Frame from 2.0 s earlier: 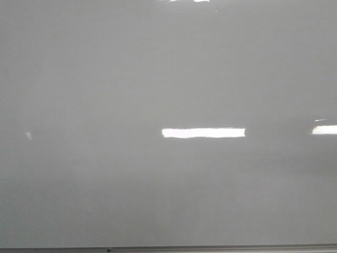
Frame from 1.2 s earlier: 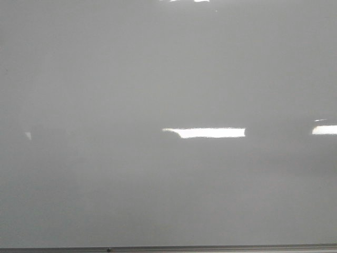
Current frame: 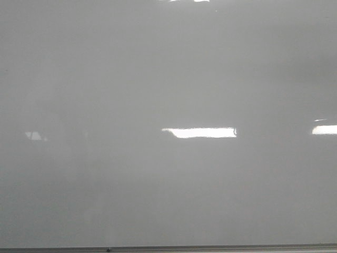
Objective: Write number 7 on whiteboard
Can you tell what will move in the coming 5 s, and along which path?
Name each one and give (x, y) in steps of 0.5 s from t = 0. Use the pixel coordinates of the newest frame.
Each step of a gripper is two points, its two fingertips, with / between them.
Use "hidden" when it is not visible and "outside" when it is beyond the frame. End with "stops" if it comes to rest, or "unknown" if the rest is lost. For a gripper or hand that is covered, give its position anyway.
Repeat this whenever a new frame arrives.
black whiteboard marker with red attachment: hidden hidden hidden hidden hidden hidden hidden (2, 4) (65, 30) (141, 51) (166, 55)
left gripper: outside outside outside outside outside outside outside outside (77, 75)/(87, 62) (105, 86)/(118, 72) (125, 94)/(139, 79)
right gripper: outside outside outside outside outside outside outside outside (336, 30)/(334, 24) (299, 59)/(284, 33) (234, 61)/(211, 29)

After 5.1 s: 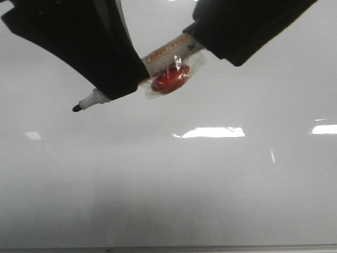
black whiteboard marker with red attachment: (166, 55) (172, 51) (187, 54) (277, 22) (233, 16) (211, 29) (237, 35) (237, 49) (227, 68) (225, 32) (223, 12)
left gripper: (125, 94)/(139, 80) (132, 89)/(146, 74) (122, 73)/(138, 56) outside outside outside outside outside outside (100, 25)/(108, 14) (202, 66)/(216, 41)
right gripper: (221, 55)/(199, 25) (212, 54)/(194, 25) (226, 57)/(207, 29) (312, 25)/(298, 7) (255, 20)/(246, 5) (226, 34)/(219, 21) (253, 39)/(245, 26) (256, 52)/(248, 39) (249, 70)/(238, 57) (273, 32)/(255, 12) (284, 13)/(266, 0)

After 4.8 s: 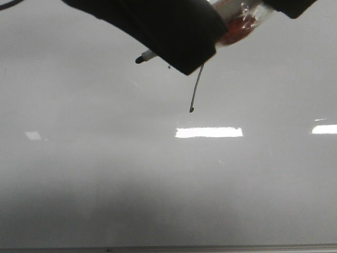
black whiteboard marker with red attachment: (224, 11) (222, 13) (215, 13) (71, 14) hidden hidden hidden hidden hidden hidden hidden
left gripper: (201, 63)/(217, 37) (202, 70)/(214, 49) (193, 67)/(198, 52) (54, 45)/(38, 40) outside outside outside outside outside outside outside
right gripper: (284, 13)/(266, 0) (285, 13)/(266, 0) (305, 12)/(282, 0) outside outside outside outside outside outside outside outside

